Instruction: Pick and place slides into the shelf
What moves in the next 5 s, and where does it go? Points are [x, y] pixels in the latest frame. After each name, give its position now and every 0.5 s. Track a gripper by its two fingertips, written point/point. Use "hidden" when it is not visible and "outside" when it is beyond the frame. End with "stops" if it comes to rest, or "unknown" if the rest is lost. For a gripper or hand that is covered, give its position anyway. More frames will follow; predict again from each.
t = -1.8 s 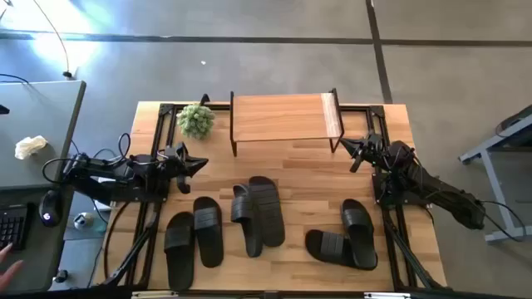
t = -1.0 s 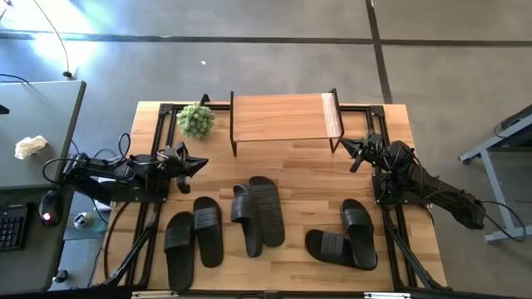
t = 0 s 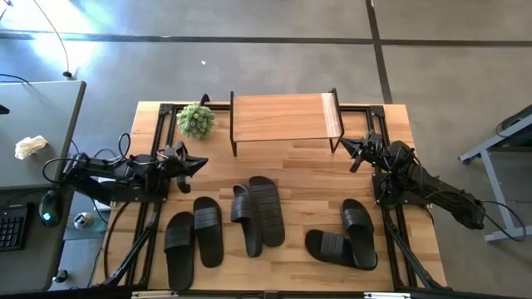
robot's left gripper: [208, 159]/[208, 159] [199, 150]/[199, 150] [172, 140]/[172, 140] [168, 138]/[168, 138] [173, 141]/[173, 141] [176, 141]/[176, 141] [178, 142]/[178, 142] [188, 147]/[188, 147] [193, 150]/[193, 150] [195, 152]/[195, 152] [199, 156]/[199, 156]
robot's right gripper: [340, 140]/[340, 140] [341, 138]/[341, 138] [385, 109]/[385, 109] [414, 116]/[414, 116] [388, 140]/[388, 140] [379, 157]/[379, 157] [332, 187]/[332, 187] [364, 223]/[364, 223] [373, 232]/[373, 232] [364, 235]/[367, 229] [366, 230]/[372, 219]

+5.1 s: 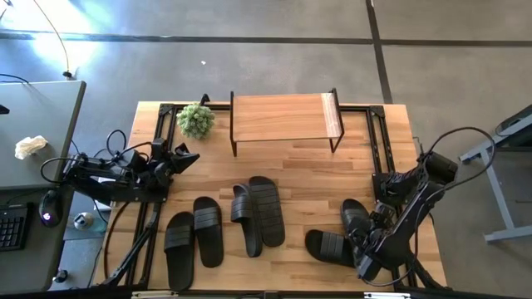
black slide sandal: [359, 234] [359, 234] [359, 233] [355, 231] [344, 228] [333, 224] [326, 213] [321, 198] [315, 182] [315, 171] [317, 167]
robot's right gripper: [366, 229]/[372, 218] [364, 228]/[370, 218] [361, 222]/[365, 216] [361, 220]/[362, 220] [360, 217]/[360, 217] [345, 212]/[345, 212] [330, 197]/[330, 197] [315, 163]/[315, 163] [322, 163]/[322, 163] [320, 156]/[320, 156] [319, 154]/[319, 154]

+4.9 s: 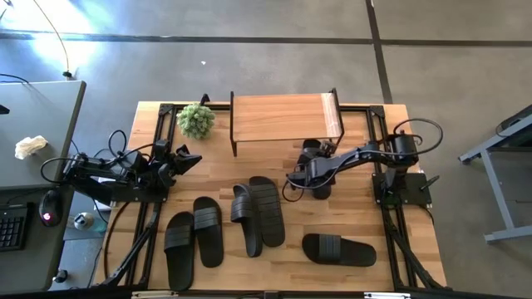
robot's right gripper: [319, 154]/[319, 154] [319, 154]/[320, 151] [321, 157]/[324, 152] [319, 165]/[322, 160] [316, 215]/[319, 208] [340, 286]/[344, 280] [349, 281]/[354, 276] [331, 270]/[337, 267] [342, 266]/[347, 262] [336, 261]/[344, 255] [328, 261]/[337, 255]

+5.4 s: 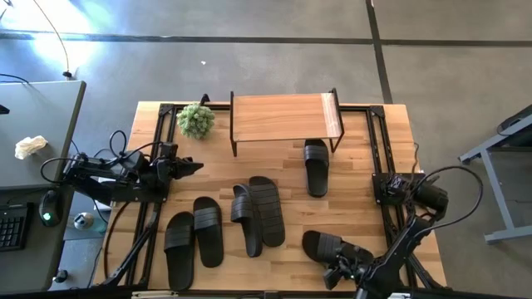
black slide sandal: [338, 252] [335, 252] [330, 241] [313, 210] [305, 198] [298, 185] [293, 175] stops
robot's right gripper: [319, 263]/[327, 257] [318, 258]/[319, 258] [316, 242]/[316, 242] [291, 204]/[291, 204] [276, 188]/[276, 188] [276, 178]/[276, 178] [278, 164]/[278, 164] [276, 164]/[276, 164] [280, 163]/[280, 163] [280, 163]/[283, 163] [281, 163]/[287, 163]

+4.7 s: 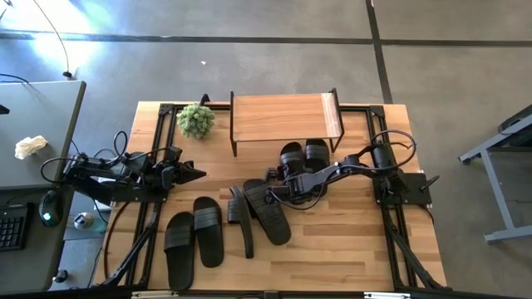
black slide sandal: [317, 166] [317, 166] [317, 166] [317, 166] [317, 166] [317, 166] [317, 160] [318, 150] [318, 139] stops
robot's right gripper: [279, 163]/[284, 163] [282, 166]/[289, 165] [291, 178]/[297, 176] [311, 219]/[313, 218] [321, 215]/[321, 215] [316, 203]/[316, 203] [315, 189]/[315, 189] [316, 176]/[316, 176] [318, 169]/[318, 169] [318, 170]/[318, 170] [315, 179]/[315, 179]

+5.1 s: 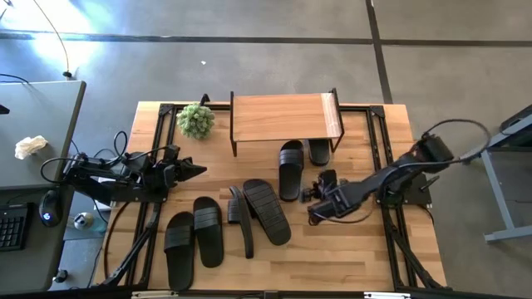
black slide sandal: [291, 170] [291, 170] [291, 170] [292, 162] [292, 152] [292, 145] [292, 139] stops
robot's right gripper: [311, 183]/[311, 183] [290, 207]/[290, 207] [283, 208]/[283, 208] [285, 192]/[285, 192] [287, 179]/[287, 179] [291, 170]/[291, 170] [293, 163]/[293, 163] [293, 161]/[293, 161] [295, 166]/[295, 166] [321, 173]/[321, 173] [317, 169]/[317, 169]

